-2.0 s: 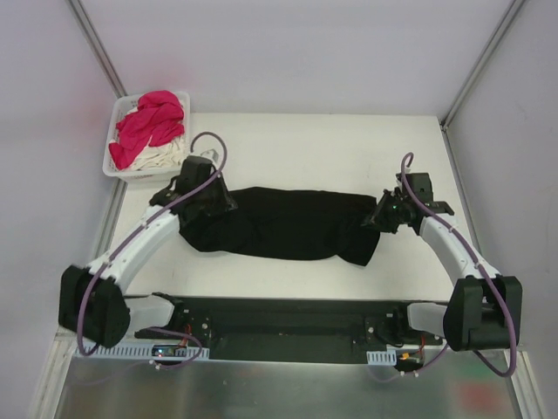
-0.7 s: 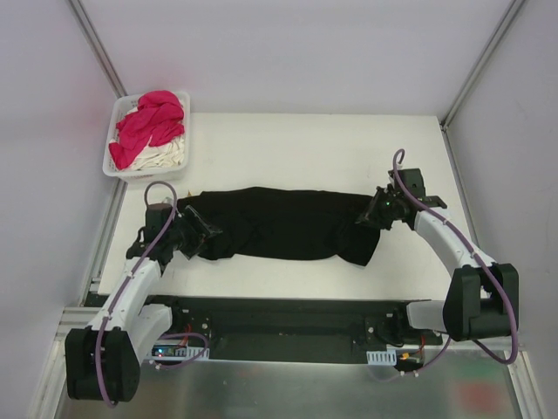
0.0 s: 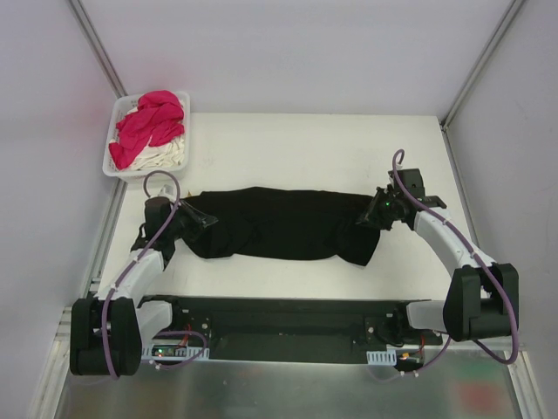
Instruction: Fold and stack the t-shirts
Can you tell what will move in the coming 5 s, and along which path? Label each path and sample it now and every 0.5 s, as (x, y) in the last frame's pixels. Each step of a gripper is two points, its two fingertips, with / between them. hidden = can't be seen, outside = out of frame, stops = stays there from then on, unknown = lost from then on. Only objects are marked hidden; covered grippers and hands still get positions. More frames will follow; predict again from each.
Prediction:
black t-shirt with daisy print: (282, 224) (279, 200) (288, 111) (291, 118) (295, 126) (301, 125) (301, 110) (310, 103) (312, 92) (297, 119) (283, 183)
robot's left gripper: (214, 219)/(215, 218) (193, 145)/(194, 145) (164, 6)/(165, 6) outside outside (171, 3)/(173, 4) outside outside outside outside (66, 46)/(69, 48)
robot's right gripper: (358, 222)/(358, 222) (368, 157)/(368, 157) (440, 23)/(440, 23) (467, 11)/(467, 11) (501, 35)/(501, 35) (512, 56)/(512, 56) (507, 41)/(507, 41) (504, 19)/(504, 19) (484, 20)/(484, 20) (501, 52)/(501, 52) (503, 89)/(503, 89)

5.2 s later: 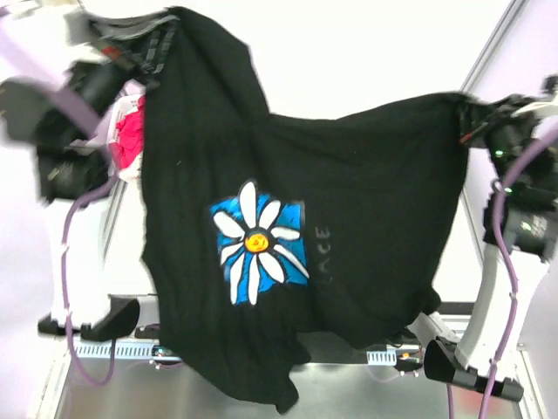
black t-shirt with daisy print: (283, 216) (298, 212) (312, 207) (318, 205) (318, 205) (318, 205) (313, 207) (298, 211) (289, 213) (291, 213) (300, 215)
robot's left gripper: (172, 10)/(173, 11) (253, 117)/(254, 117) (247, 102)/(256, 101) (217, 107)/(241, 96) (231, 233)/(245, 221) (226, 238)/(235, 230) (227, 233)/(230, 230) (199, 236)/(201, 234) (189, 220)/(196, 217) (185, 225)/(204, 210) (197, 251)/(213, 234)
robot's right gripper: (464, 99)/(464, 99) (402, 160)/(402, 160) (401, 125)/(405, 128) (396, 118)/(418, 128) (375, 217)/(398, 230) (378, 214)/(401, 227) (382, 216)/(406, 230) (383, 219)/(407, 233) (360, 212)/(381, 225) (354, 211)/(376, 224) (372, 215)/(395, 230)

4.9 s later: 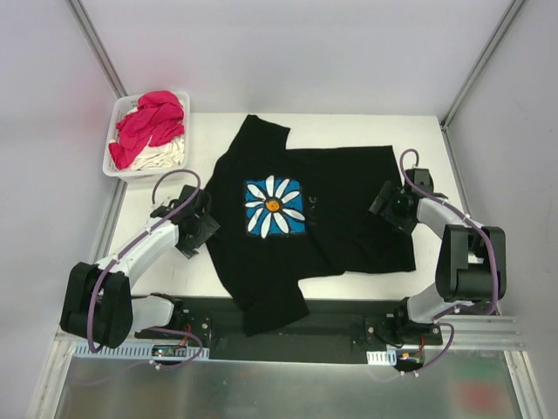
black t-shirt with daisy print: (300, 215) (303, 216) (303, 216) (303, 216) (303, 216) (303, 216) (304, 213) (304, 205) (303, 200) stops
robot's left gripper: (196, 250)/(213, 234) (225, 247)/(240, 238) (235, 291)/(246, 286) (219, 294)/(229, 287) (211, 190)/(241, 177) (229, 154)/(255, 146) (227, 160)/(249, 147) (229, 149)/(249, 135) (230, 140)/(249, 126) (230, 137)/(249, 122) (214, 111)/(238, 95)
robot's right gripper: (370, 214)/(392, 228) (369, 174)/(392, 185) (354, 195)/(377, 205) (357, 203)/(381, 214) (357, 157)/(383, 165) (350, 147)/(370, 159) (354, 144)/(370, 158) (360, 134)/(374, 149) (360, 129)/(374, 144) (361, 124)/(374, 139) (375, 112)/(393, 124)

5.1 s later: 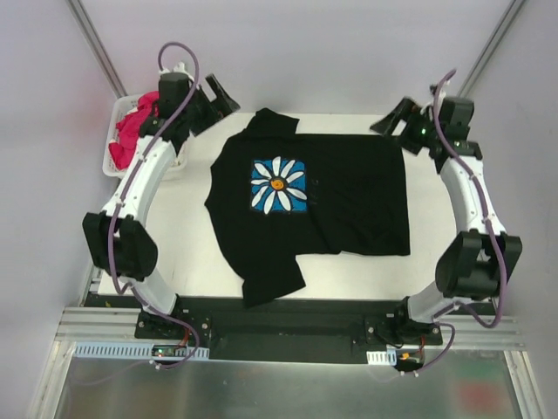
robot's left gripper: (216, 121)/(240, 106) (246, 213)/(271, 201) (236, 251)/(261, 238) (229, 256)/(254, 242) (229, 234)/(256, 225) (227, 156)/(253, 145) (243, 156)/(262, 142) (244, 147)/(258, 130) (243, 138)/(257, 120) (230, 122)/(247, 104) (241, 200)/(261, 185)
robot's right gripper: (371, 128)/(391, 140) (357, 201)/(377, 216) (370, 217)/(391, 233) (382, 217)/(403, 235) (383, 200)/(404, 216) (364, 142)/(384, 151) (359, 146)/(375, 159) (360, 135)/(373, 151) (364, 127)/(376, 143) (381, 101)/(396, 115) (360, 195)/(374, 212)

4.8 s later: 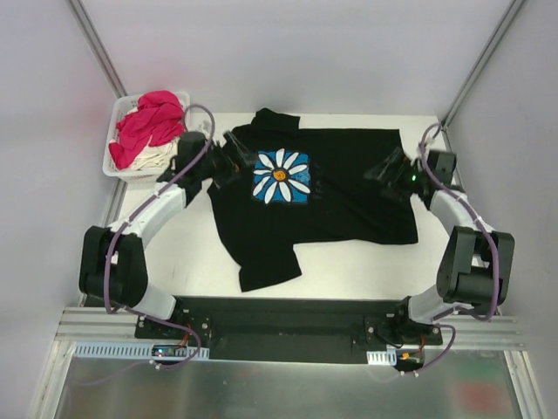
robot's left gripper: (239, 173)/(258, 158) (246, 197)/(264, 183) (246, 180)/(262, 166) (244, 175)/(261, 162) (231, 156)/(250, 142) (228, 249)/(246, 230) (237, 282)/(254, 268) (239, 280)/(249, 271) (246, 277)/(248, 275) stops
robot's right gripper: (366, 173)/(381, 189) (358, 187)/(372, 203) (359, 177)/(371, 192) (364, 185)/(378, 201) (380, 156)/(397, 171) (395, 222)/(411, 245) (398, 225)/(416, 248) (401, 223)/(418, 246) (403, 223)/(421, 247) (409, 225)/(421, 245) (415, 223)/(421, 231)

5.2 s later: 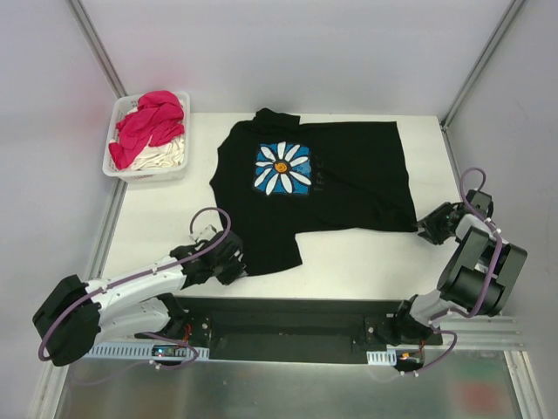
robot's left gripper: (244, 272)/(245, 272) (242, 274)/(243, 273) (241, 274)/(242, 274) (237, 267)/(238, 266) (231, 261)/(232, 260) (229, 264)/(229, 263) (227, 265)/(228, 264) (227, 265)/(228, 264) (225, 263)/(226, 263) (219, 240)/(220, 240) (211, 226)/(212, 225)
robot's right gripper: (415, 224)/(420, 232) (414, 223)/(419, 231) (416, 227)/(416, 227) (422, 229)/(422, 229) (421, 230)/(421, 230) (412, 224)/(424, 242) (403, 237)/(415, 254) (406, 235)/(413, 246) (411, 238)/(411, 238) (419, 225)/(419, 225) (419, 220)/(419, 220)

